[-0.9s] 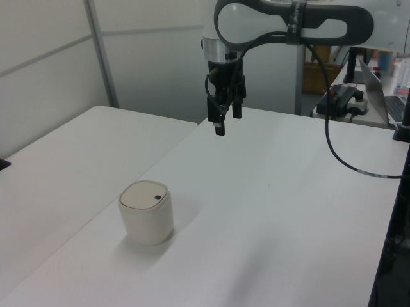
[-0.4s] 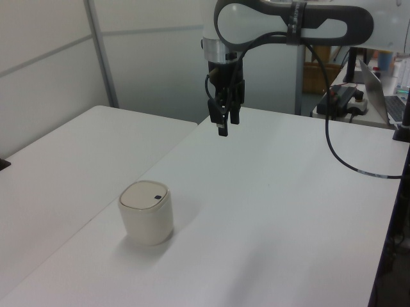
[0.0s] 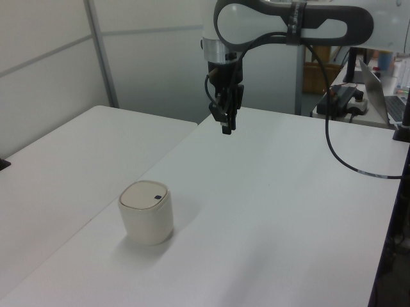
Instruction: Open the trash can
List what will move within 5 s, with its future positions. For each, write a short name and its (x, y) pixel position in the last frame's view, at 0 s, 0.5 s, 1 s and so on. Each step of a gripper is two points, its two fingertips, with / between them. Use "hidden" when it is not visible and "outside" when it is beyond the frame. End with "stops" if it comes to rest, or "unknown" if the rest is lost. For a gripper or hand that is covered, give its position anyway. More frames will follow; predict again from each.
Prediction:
gripper: (231, 129)/(227, 134) (229, 132)/(229, 132) (202, 147)/(202, 147) (171, 171)/(171, 171) (155, 186)/(155, 187) (151, 201)/(150, 201) (149, 198)/(149, 199) (156, 176)/(156, 176) (188, 143)/(188, 143) (219, 131)/(219, 132) (230, 136)/(228, 139)

